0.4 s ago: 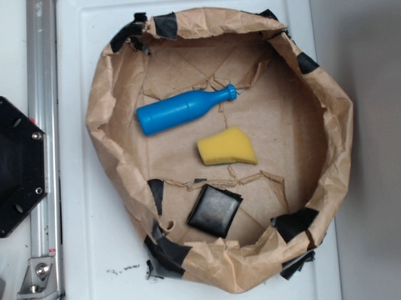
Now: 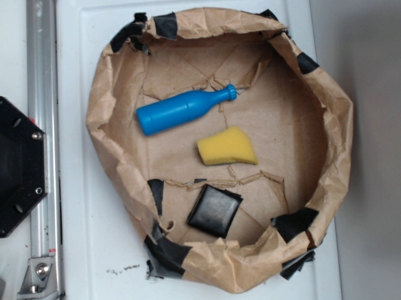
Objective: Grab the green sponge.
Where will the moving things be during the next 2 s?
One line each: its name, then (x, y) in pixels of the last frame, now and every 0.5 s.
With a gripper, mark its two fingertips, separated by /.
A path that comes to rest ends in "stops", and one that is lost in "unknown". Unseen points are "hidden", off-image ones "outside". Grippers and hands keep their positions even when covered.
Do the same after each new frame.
yellow and green sponge: (227, 148) (227, 148) (227, 148) (222, 147) (212, 146)
black robot gripper: outside outside (246, 164)/(269, 103) (236, 166)/(253, 110) (219, 169)/(227, 122)

